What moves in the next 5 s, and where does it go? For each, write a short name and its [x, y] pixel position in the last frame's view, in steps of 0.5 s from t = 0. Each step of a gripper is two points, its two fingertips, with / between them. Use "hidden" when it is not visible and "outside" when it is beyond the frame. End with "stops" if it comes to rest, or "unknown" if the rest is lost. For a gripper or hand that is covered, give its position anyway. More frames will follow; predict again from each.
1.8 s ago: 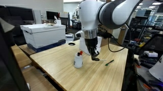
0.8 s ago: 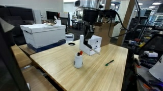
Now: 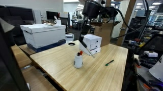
black and white pen: [88, 49] [85, 47] [84, 44] [84, 40] [84, 40] [82, 39] [80, 40] [77, 42] [75, 43] [74, 41] [74, 40]
gripper: [80, 41]/[80, 41] [78, 37]/[78, 37] [79, 31]/[79, 31] [80, 27]/[80, 27] [80, 27]/[80, 27] [79, 27]/[79, 27] [76, 28]/[76, 28] [72, 30]/[72, 30] [69, 32]/[69, 32] [70, 31]/[69, 31] [70, 30]/[70, 30]

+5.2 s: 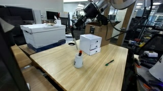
black and white pen: [75, 40] [77, 43] [77, 43] [76, 43] [75, 42] [75, 43] [75, 44] [75, 44] [75, 45] [75, 45] [75, 44]
gripper: [71, 30]/[71, 30] [73, 33]/[73, 33] [73, 33]/[73, 34] [72, 33]/[72, 33] [71, 32]/[71, 33] [70, 32]/[70, 32] [71, 33]/[71, 33] [71, 35]/[71, 35] [72, 36]/[72, 36] [71, 34]/[71, 34] [70, 31]/[70, 32]

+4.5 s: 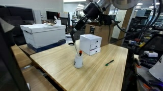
black and white pen: [75, 45] [75, 43] [75, 42] [74, 43] [75, 45] [75, 47] [76, 50] [78, 53] [77, 55] stops
gripper: [71, 34]/[71, 34] [70, 31]/[70, 31] [70, 31]/[70, 31] [70, 31]/[70, 31] [71, 34]/[71, 34] [71, 37]/[71, 37] [73, 40]/[73, 40] [76, 43]/[76, 44] [78, 43]/[78, 45] [87, 46]/[88, 52] [93, 48]/[95, 55]

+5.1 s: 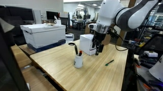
gripper: [93, 48]/[96, 55] [97, 49]/[102, 56] [99, 49]/[104, 56] [100, 51]/[107, 56] [100, 51]/[107, 57] [100, 51]/[107, 57] [100, 51]/[107, 57] [100, 51]/[106, 57] [99, 53]/[105, 58] [99, 52]/[105, 58] [100, 53]/[106, 58]

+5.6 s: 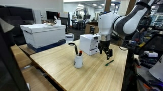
gripper: [101, 54]/[108, 59] [102, 55]/[109, 61] [102, 57]/[109, 62] [102, 57]/[109, 63] [102, 58]/[110, 64] [103, 60]/[111, 66] [104, 62]/[109, 65] [105, 63]/[107, 65] [104, 63]/[106, 64] [102, 61]/[103, 62] [102, 60]/[103, 62]

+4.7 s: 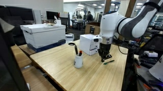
green pen: [109, 62] [109, 62] [109, 62] [109, 62] [109, 62] [109, 61] [108, 61] [107, 59] [104, 56] [97, 52] [89, 48]
gripper: [103, 61]/[103, 62] [101, 59]/[104, 62] [100, 57]/[106, 62] [101, 58]/[107, 64] [102, 60]/[106, 64] [103, 61]/[104, 63] [103, 62]/[104, 63] [102, 60]/[103, 61] [98, 57]/[100, 58] [90, 51]/[91, 53] [83, 47]/[84, 49]

